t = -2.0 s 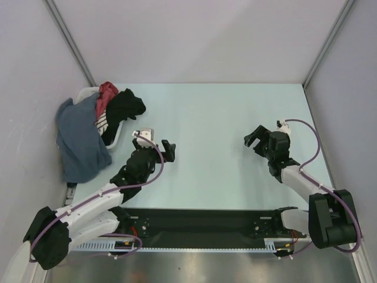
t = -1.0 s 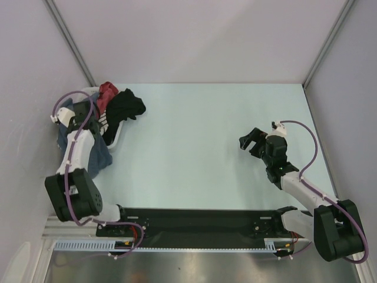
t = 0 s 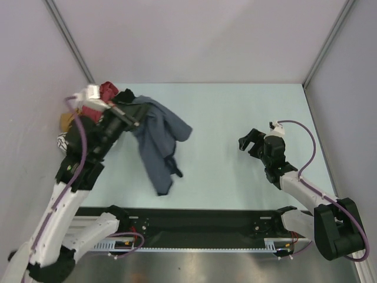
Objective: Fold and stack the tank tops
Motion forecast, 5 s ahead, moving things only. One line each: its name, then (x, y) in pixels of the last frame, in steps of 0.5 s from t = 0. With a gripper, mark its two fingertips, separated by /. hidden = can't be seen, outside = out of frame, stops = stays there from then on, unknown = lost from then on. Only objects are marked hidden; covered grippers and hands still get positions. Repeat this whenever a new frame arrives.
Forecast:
blue printed tank top: (158, 139) (205, 131) (172, 141) (176, 141) (186, 145) (209, 149) (221, 150) (222, 150) (218, 150) (210, 159) (206, 153)
robot's left gripper: (151, 103)/(151, 103) (185, 101)/(185, 101) (185, 115)/(185, 115) (194, 118)/(194, 118) (196, 125)/(197, 125) (188, 142)/(204, 146) (178, 162)/(195, 169) (161, 159)/(169, 159) (157, 147)/(157, 147) (153, 137)/(153, 137) (164, 137)/(184, 137)
robot's right gripper: (240, 139)/(255, 145) (242, 139)/(256, 144) (237, 140)/(249, 143) (207, 149)/(218, 145) (210, 147)/(210, 147) (256, 131)/(256, 131) (274, 138)/(274, 138) (273, 138)/(273, 138) (281, 141)/(281, 141) (272, 132)/(275, 134) (268, 141)/(278, 147)

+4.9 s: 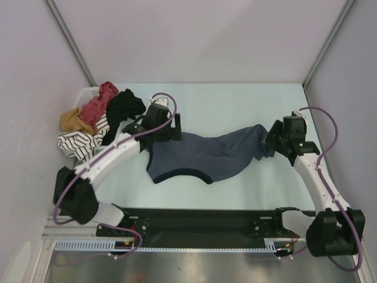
blue printed tank top: (206, 153) (206, 153) (206, 153) (206, 153) (204, 152) (203, 152) (201, 151) (201, 151) (202, 150) (203, 148) (200, 114)
robot's left gripper: (161, 135)/(180, 134) (194, 169)/(210, 175) (212, 181)/(222, 185) (211, 178)/(221, 182) (213, 180)/(213, 180) (184, 156)/(184, 156) (164, 148)/(164, 148) (166, 149)/(166, 149) (167, 150)/(167, 150) (167, 138)/(167, 138) (138, 81)/(138, 81)
robot's right gripper: (265, 140)/(277, 147) (270, 150)/(278, 156) (271, 148)/(278, 153) (272, 148)/(278, 152) (270, 147)/(277, 151) (259, 147)/(268, 152) (249, 150)/(258, 154) (254, 157)/(264, 162) (252, 158)/(257, 163) (259, 141)/(259, 141) (279, 85)/(279, 85)

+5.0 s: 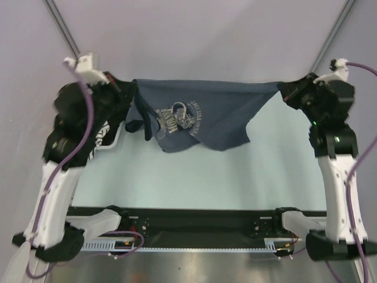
blue printed tank top: (200, 112) (192, 146) (215, 165) (224, 150) (226, 141) (226, 141) (226, 141) (226, 141) (223, 140) stops
robot's left gripper: (134, 82)/(134, 82) (94, 107)/(94, 107) (164, 95)/(164, 95) (193, 93)/(193, 93) (177, 95)/(191, 90) (168, 124)/(177, 122) (167, 132)/(176, 130) (170, 127)/(170, 127) (155, 90)/(155, 90) (140, 106)/(157, 101) (145, 129)/(163, 125)
robot's right gripper: (282, 84)/(282, 84) (315, 111)/(315, 111) (286, 96)/(286, 96) (277, 105)/(277, 105) (274, 96)/(283, 106) (272, 127)/(282, 137) (268, 146)/(279, 156) (273, 159)/(282, 168) (271, 167)/(279, 176) (271, 168)/(278, 177) (278, 170)/(283, 177)

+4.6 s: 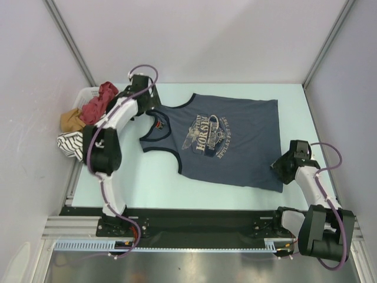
blue printed tank top: (221, 140) (221, 140) (221, 140) (221, 140) (221, 140) (221, 140) (221, 140) (221, 140) (221, 141) (220, 137) (219, 131)
robot's left gripper: (140, 111)/(157, 106) (145, 137)/(163, 131) (164, 160)/(182, 156) (164, 169)/(181, 163) (165, 171)/(180, 162) (171, 175)/(183, 167) (176, 176)/(183, 172) (179, 171)/(179, 171) (182, 176)/(182, 176) (178, 159)/(178, 159) (183, 140)/(183, 140)
robot's right gripper: (272, 169)/(279, 177) (278, 174)/(281, 179) (275, 185)/(276, 188) (276, 181)/(281, 191) (280, 184)/(285, 193) (280, 188)/(280, 188) (279, 184)/(279, 184) (278, 184)/(278, 184) (282, 181)/(282, 181) (287, 173)/(287, 173) (287, 147)/(287, 147)

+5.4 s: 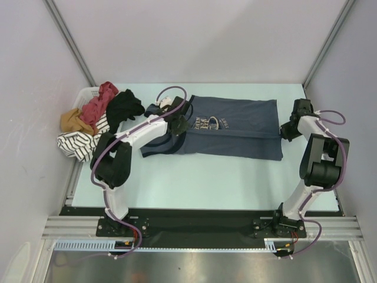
robot's left gripper: (184, 129)/(184, 129) (184, 126)/(184, 126) (172, 122)/(187, 115) (161, 127)/(178, 122) (148, 146)/(165, 138) (142, 156)/(157, 148) (145, 157)/(152, 152) (149, 147)/(149, 147) (142, 136)/(142, 136) (140, 137)/(140, 137) (135, 146)/(135, 146)
robot's right gripper: (283, 136)/(283, 136) (282, 134)/(282, 134) (282, 124)/(289, 134) (278, 145)/(284, 154) (277, 155)/(278, 157) (285, 159)/(285, 159) (285, 159)/(285, 159) (286, 160)/(286, 160) (286, 160)/(286, 160) (286, 160)/(286, 160) (285, 167)/(285, 167)

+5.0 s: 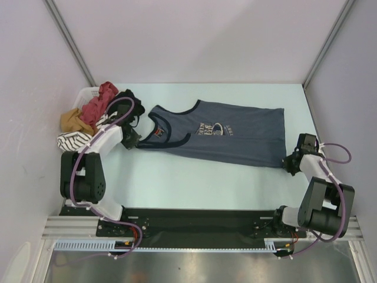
blue printed tank top: (221, 133) (220, 142) stops
robot's left gripper: (135, 146)/(135, 146) (131, 155)/(132, 155) (121, 160)/(135, 149) (141, 138)/(158, 130) (175, 142)/(189, 138) (184, 142)/(196, 139) (187, 145)/(192, 144) (186, 145)/(186, 145) (182, 145)/(187, 144) (187, 146)/(188, 146) (187, 143)/(187, 143)
robot's right gripper: (285, 167)/(285, 167) (287, 178)/(287, 179) (290, 176)/(293, 184) (294, 155)/(297, 161) (279, 150)/(284, 157) (282, 151)/(282, 151) (282, 150)/(282, 150) stops

